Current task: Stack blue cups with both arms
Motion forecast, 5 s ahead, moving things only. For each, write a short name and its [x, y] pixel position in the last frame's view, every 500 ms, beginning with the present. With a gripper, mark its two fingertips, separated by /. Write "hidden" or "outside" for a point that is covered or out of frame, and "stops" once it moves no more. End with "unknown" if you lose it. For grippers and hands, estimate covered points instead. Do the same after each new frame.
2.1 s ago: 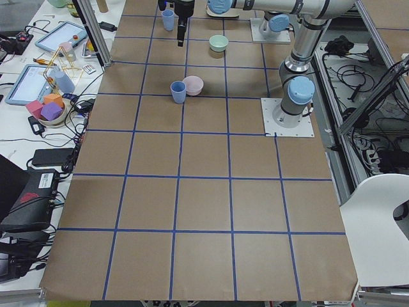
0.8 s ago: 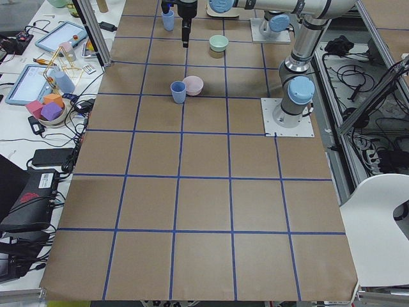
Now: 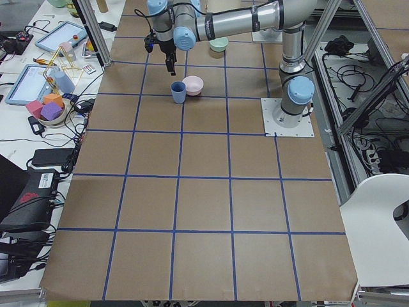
blue cup: [178, 92] [178, 92] [177, 90] [174, 82] [180, 70] [200, 51] [218, 54] [221, 56] [219, 56] [214, 57] [212, 58]
robot's left gripper: [174, 75]/[176, 63] [176, 85]/[177, 73] [178, 85]/[179, 80] [177, 80]/[177, 79] [178, 58]/[178, 58] [200, 42]/[200, 42] [218, 47]/[218, 46] [220, 48]/[220, 48] [219, 49]/[219, 48] [213, 49]/[213, 49] [209, 51]/[209, 51]
robot's right gripper: outside outside outside outside outside [165, 3]/outside [167, 13]/[168, 6] [169, 16]/[170, 9] [170, 19]/[170, 14] [170, 17]/[170, 17] [169, 14]/[169, 14]

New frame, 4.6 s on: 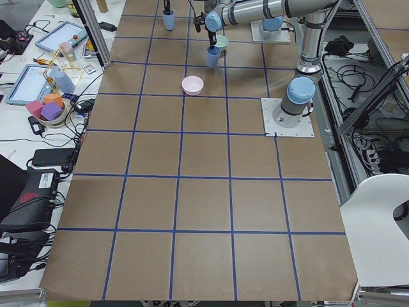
blue cup: [169, 20] [168, 17] [168, 14] [171, 12] [183, 17] [195, 21] [205, 34] [208, 39] [210, 43] [211, 48] [212, 52]
robot's left gripper: [212, 49]/[212, 49] [209, 52]/[209, 51] [208, 54]/[206, 48] [205, 37]/[201, 27] [199, 34]/[197, 22] [197, 40]/[196, 27] stops
robot's right gripper: [170, 17]/[170, 17] [169, 13]/[169, 13] [169, 11]/[169, 11] [171, 7]/[171, 7] [180, 0]/outside [196, 18]/[196, 17] [206, 32]/[205, 32] [209, 38]/[209, 38] [211, 40]/[211, 40] [208, 42]/[208, 41] [207, 44]/[206, 37]

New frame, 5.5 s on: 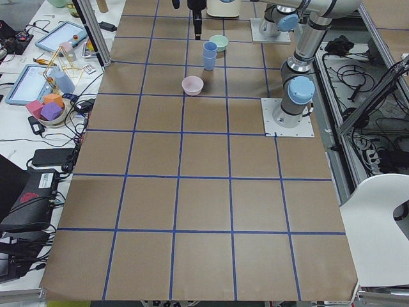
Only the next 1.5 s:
robot's left gripper: [198, 41]/[197, 28] [196, 41]/[195, 28] [193, 46]/[192, 33] [193, 53]/[191, 40]
robot's right gripper: [197, 28]/[198, 19] [193, 9]/[192, 2] outside outside

